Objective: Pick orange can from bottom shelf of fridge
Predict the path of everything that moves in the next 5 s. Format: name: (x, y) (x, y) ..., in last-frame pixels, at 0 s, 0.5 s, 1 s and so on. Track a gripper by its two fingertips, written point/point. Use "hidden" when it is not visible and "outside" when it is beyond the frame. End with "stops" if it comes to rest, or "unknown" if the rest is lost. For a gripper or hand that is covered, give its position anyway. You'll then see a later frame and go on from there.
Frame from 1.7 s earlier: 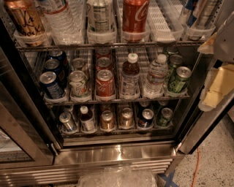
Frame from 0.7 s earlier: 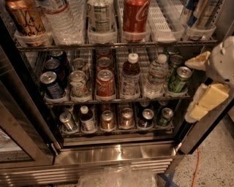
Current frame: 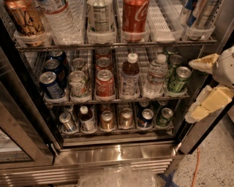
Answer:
robot gripper with yellow fingers: (190, 64)/(188, 120) (163, 82)/(162, 133) (148, 92)/(150, 143) (140, 98)/(145, 152) (133, 109)/(137, 163) (129, 118)/(131, 170) (126, 123)/(125, 174) (125, 130)/(119, 179) (126, 132)/(116, 180) (130, 129)/(113, 174) (135, 122)/(110, 164)

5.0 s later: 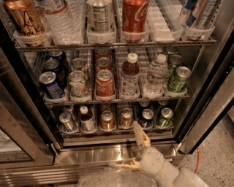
robot gripper with yellow fingers: (135, 122)/(110, 164) (138, 124)/(107, 164) (139, 123)/(106, 162) (139, 122)/(105, 159) (138, 126)/(104, 159) (137, 128)/(104, 155) (138, 128)/(104, 152) (139, 129)/(105, 152) (140, 129)/(106, 150) (139, 127)/(105, 143) (139, 125)/(105, 139)

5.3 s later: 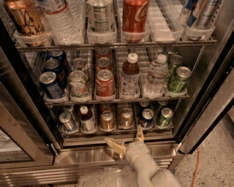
robot gripper with yellow fingers: (140, 126)/(105, 139) (138, 122)/(103, 132) (139, 120)/(103, 129) (138, 120)/(106, 128) (137, 119)/(108, 126) (137, 118)/(106, 126) (137, 118)/(106, 126) (135, 118)/(115, 122) (133, 116)/(118, 118) (134, 116)/(116, 119) (136, 115)/(110, 121)

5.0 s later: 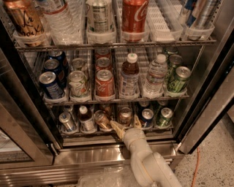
robot gripper with yellow fingers: (136, 115)/(110, 121) (137, 115)/(112, 120) (136, 112)/(112, 116) (134, 113)/(115, 115) (134, 113)/(117, 115) (134, 114)/(118, 116) (135, 117)/(118, 119) (135, 116)/(118, 119) (134, 115)/(117, 118) (131, 113)/(113, 116) (131, 113)/(112, 117)

